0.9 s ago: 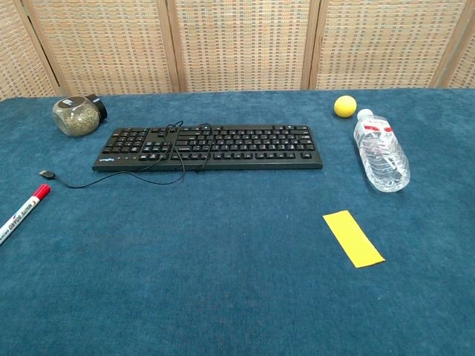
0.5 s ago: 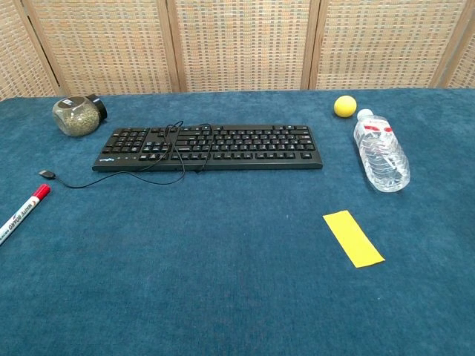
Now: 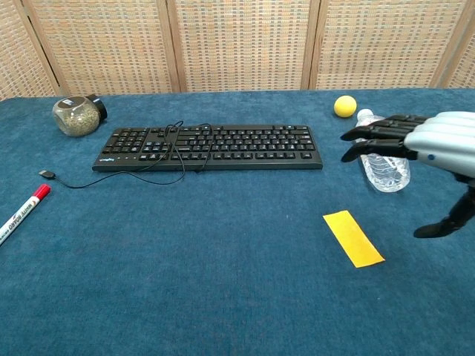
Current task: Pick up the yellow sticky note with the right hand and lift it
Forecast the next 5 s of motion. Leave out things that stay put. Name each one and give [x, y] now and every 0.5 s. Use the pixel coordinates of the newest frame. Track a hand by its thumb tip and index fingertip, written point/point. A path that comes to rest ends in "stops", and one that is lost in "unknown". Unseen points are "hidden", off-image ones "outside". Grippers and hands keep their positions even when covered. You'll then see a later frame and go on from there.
yellow sticky note: [353, 238] [353, 238] [353, 238] [353, 238] [349, 234] [352, 237] [353, 238] [353, 238] [352, 238] [350, 237] [332, 190]
robot hand: [416, 234]/[344, 159] [388, 259]/[319, 199] [391, 266]/[325, 210] [378, 261]/[319, 208] [367, 247]/[315, 203] [392, 259]/[328, 204] [384, 255]/[349, 227] [379, 252]/[360, 238] [374, 252]/[370, 248] [370, 248]/[367, 245] [331, 161]/[328, 156]

